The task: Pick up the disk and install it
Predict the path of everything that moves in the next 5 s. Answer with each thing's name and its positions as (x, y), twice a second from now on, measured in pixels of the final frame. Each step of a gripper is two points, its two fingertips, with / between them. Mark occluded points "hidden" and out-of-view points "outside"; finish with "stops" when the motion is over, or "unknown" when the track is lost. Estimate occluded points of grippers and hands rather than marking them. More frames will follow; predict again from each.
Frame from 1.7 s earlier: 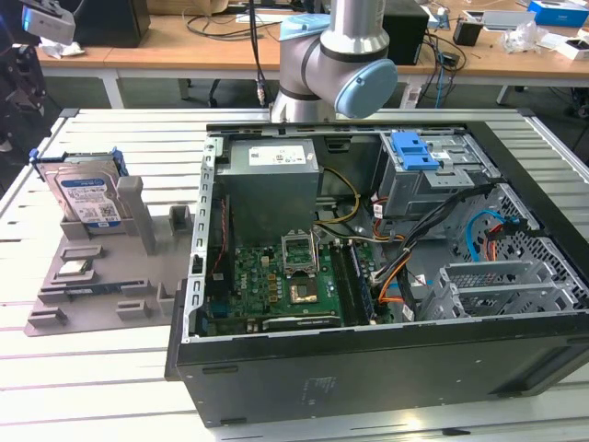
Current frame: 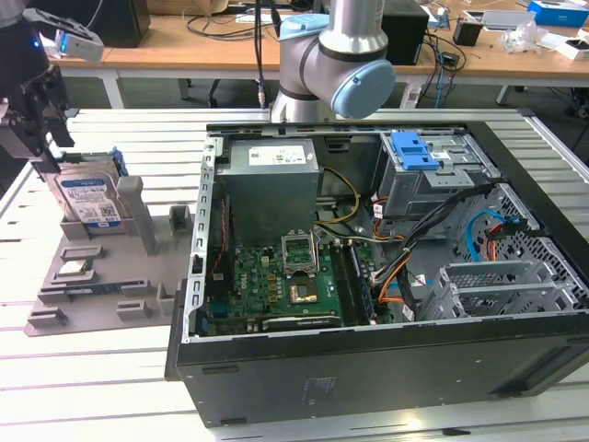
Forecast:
gripper: (64, 147)/(51, 170) (68, 153)/(56, 176) (70, 158)/(60, 181) (73, 164)/(64, 187) (76, 169)/(66, 192) (76, 169)/(66, 192) (76, 170)/(66, 193) (76, 170)/(66, 193) (75, 173)/(67, 192) (74, 177)/(69, 190) (74, 178)/(69, 190)

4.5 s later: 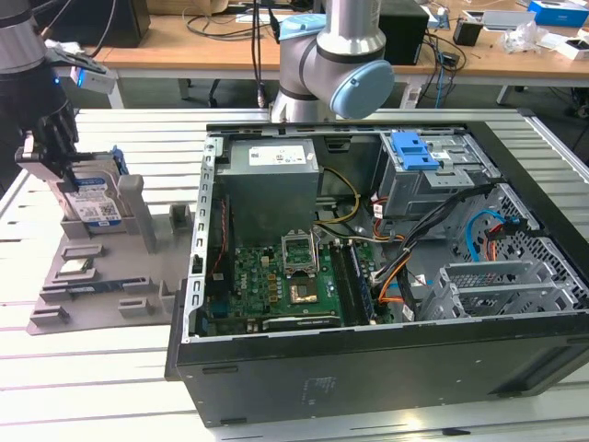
hard drive in blue caddy: (90, 192) (90, 192) (90, 192) (90, 192) (89, 190) (88, 187) (86, 183) (84, 179) (82, 174) (80, 170) (78, 166)
gripper: (74, 177)/(69, 190) (74, 178)/(69, 190) (74, 178)/(69, 190) (74, 178)/(69, 191) (74, 179)/(69, 191) (71, 173)/(66, 186) (69, 169)/(64, 181) (67, 164)/(61, 176) (65, 160)/(59, 173) (62, 154)/(56, 167) (60, 150)/(53, 162)

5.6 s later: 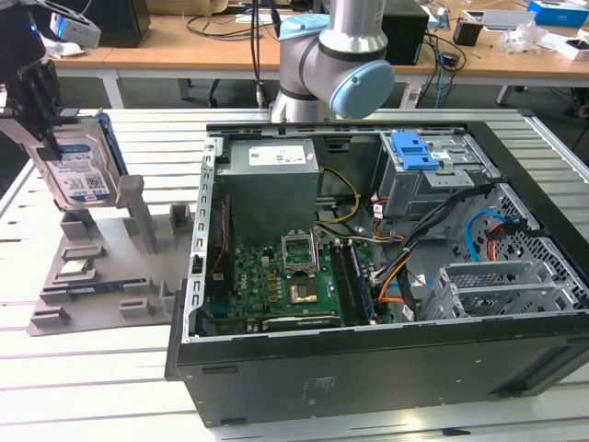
hard drive in blue caddy: (75, 161) (72, 156) (70, 150) (67, 144) (64, 138) (62, 133) (59, 128) (54, 117) (48, 101) (41, 86) (35, 70)
gripper: (57, 145)/(51, 157) (55, 140)/(48, 152) (51, 134)/(45, 146) (48, 128)/(41, 140) (45, 122)/(38, 134) (43, 117)/(35, 129) (39, 111)/(32, 123) (35, 102)/(27, 113) (29, 90)/(20, 101) (20, 74)/(11, 84) (12, 56)/(3, 66)

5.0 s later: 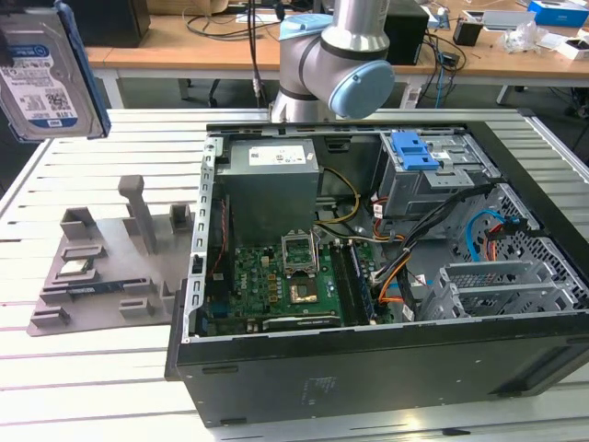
hard drive in blue caddy: (35, 70) (27, 51) (20, 34) (17, 29) (20, 29) (32, 29) (45, 29) (58, 29) (72, 29) (87, 29) (105, 29)
gripper: (12, 56)/(3, 66) (1, 34)/outside outside outside outside (3, 11)/outside (17, 11)/(7, 20) (30, 12)/(20, 21) (44, 12)/(35, 21) (60, 12)/(52, 21) (78, 12)/(71, 21)

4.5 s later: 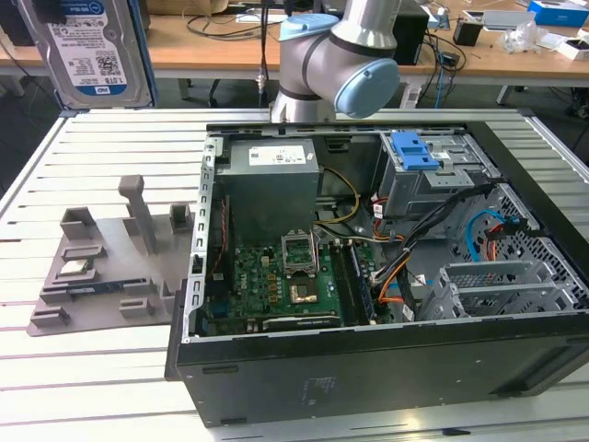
hard drive in blue caddy: (87, 29) (105, 29) (124, 29) (139, 30) (154, 30) (170, 30) (185, 30) (199, 30) (214, 31) (228, 31) (243, 31)
gripper: (60, 12)/(52, 21) (78, 12)/(71, 21) (99, 12)/(93, 21) (115, 12)/(110, 21) (131, 13)/(127, 21) (146, 13)/(142, 22) (162, 13)/(159, 22) (179, 13)/(176, 22) (194, 13)/(192, 22) (207, 14)/(206, 22) (219, 14)/(219, 23)

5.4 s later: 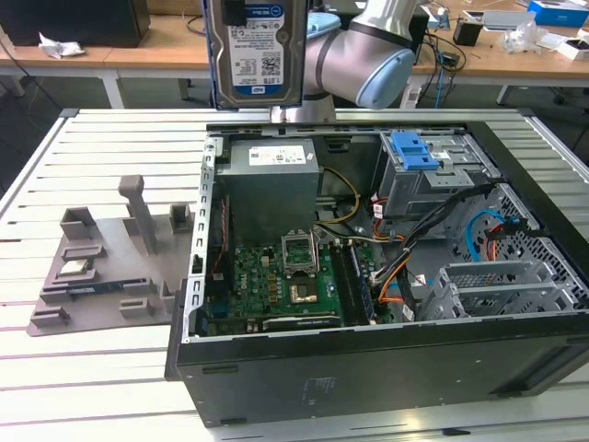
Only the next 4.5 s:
hard drive in blue caddy: (255, 31) (271, 32) (285, 32) (293, 33) (300, 35) (302, 36) (304, 37) (305, 39) stops
gripper: (233, 14)/(233, 23) (247, 14)/(248, 23) (262, 15)/(264, 24) (272, 17)/(274, 25) (278, 19)/(280, 28) (279, 20)/(282, 29) (279, 20)/(282, 29) (280, 22)/(283, 30) (282, 24)/(285, 33) (283, 26)/(286, 35)

